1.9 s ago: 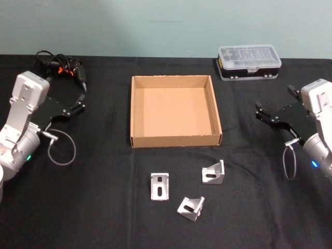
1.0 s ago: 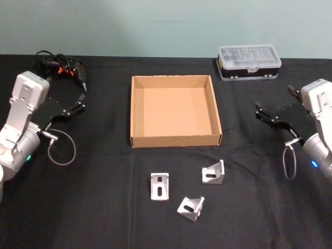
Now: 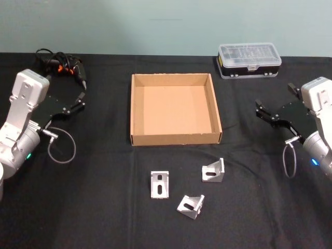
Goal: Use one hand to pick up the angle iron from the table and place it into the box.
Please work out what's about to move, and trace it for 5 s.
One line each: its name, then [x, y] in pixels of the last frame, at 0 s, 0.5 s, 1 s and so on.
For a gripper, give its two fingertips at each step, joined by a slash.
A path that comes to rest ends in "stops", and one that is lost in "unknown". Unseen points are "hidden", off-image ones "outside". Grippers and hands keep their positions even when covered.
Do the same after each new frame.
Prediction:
robot's right gripper: [258, 104]/[289, 88] [257, 89]/[289, 72] [263, 75]/[293, 55] [247, 113]/[264, 84] [236, 152]/[246, 121] [227, 177]/[234, 146] [223, 189]/[227, 157] [220, 185]/[225, 153] [216, 184]/[220, 153] [214, 185]/[218, 155] [212, 182]/[216, 157]

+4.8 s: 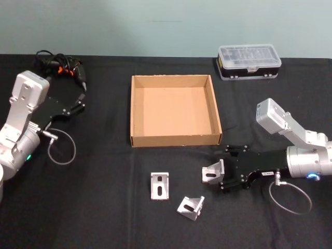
silver angle bracket: [214, 173] [213, 170] [210, 162] [209, 121] [203, 104] [196, 94] [189, 93] [182, 104] stops
robot's right gripper: [213, 185]/[217, 156] [214, 177]/[217, 161] [210, 171]/[213, 157] [208, 129]/[214, 115] [201, 94]/[209, 82] [192, 92]/[201, 81] [188, 95]/[197, 84] [185, 100]/[201, 81] [189, 94]/[209, 72] [207, 102]/[228, 79] [214, 154]/[232, 127]

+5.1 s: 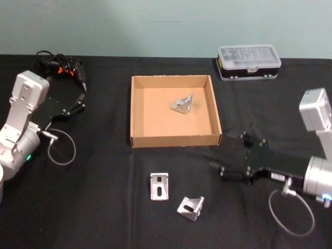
silver angle bracket: [191, 208] [191, 208] [191, 208] [191, 208] [191, 208] [190, 209] [189, 209] [189, 175] [190, 131] [184, 104] [176, 103]
robot's right gripper: [213, 163]/[229, 136] [199, 208]/[212, 177] [197, 220]/[209, 186] [192, 222]/[205, 188] [186, 223]/[198, 190] [185, 223]/[195, 193] [187, 215]/[192, 198] [184, 200]/[190, 184] [188, 134]/[197, 120] [181, 103]/[191, 91] [172, 106]/[181, 95]

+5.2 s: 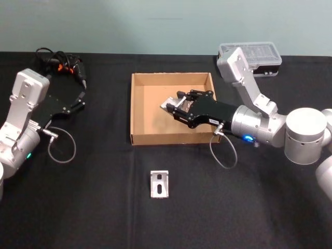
silver angle bracket: [173, 106] [173, 110] [176, 112] [178, 116] [179, 122] stops
robot's right gripper: [169, 109]/[178, 98] [170, 111]/[178, 101] [172, 114]/[180, 104] [175, 115]/[184, 105] [173, 117]/[187, 101] [176, 102]/[196, 80] [180, 117]/[195, 86] [178, 170]/[183, 134] [174, 187]/[178, 151] [165, 189]/[169, 155] [160, 193]/[164, 160]

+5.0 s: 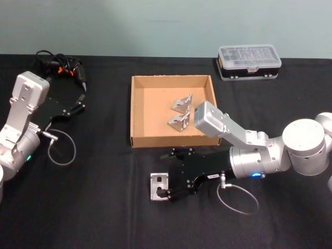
silver angle bracket: [160, 186] [160, 186] [160, 186] [160, 186] [160, 188] [160, 185] [160, 176] [163, 145] [167, 113] [167, 96] [163, 99]
robot's right gripper: [160, 193]/[164, 160] [157, 194]/[161, 162] [157, 196]/[161, 164] [156, 192]/[159, 169] [158, 185]/[159, 177] [159, 183]/[159, 178] [158, 177]/[159, 172] [160, 163]/[161, 159] [165, 113]/[167, 108] [167, 88]/[169, 84] [162, 93]/[164, 90]

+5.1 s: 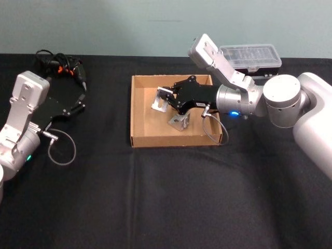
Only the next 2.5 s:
silver angle bracket: [162, 100] [155, 103] [148, 106] stops
robot's right gripper: [162, 95]/[164, 91] [158, 101]/[163, 91] [158, 103]/[171, 81] [192, 80]/[214, 58] [245, 87]/[274, 72] [245, 102]/[274, 90]

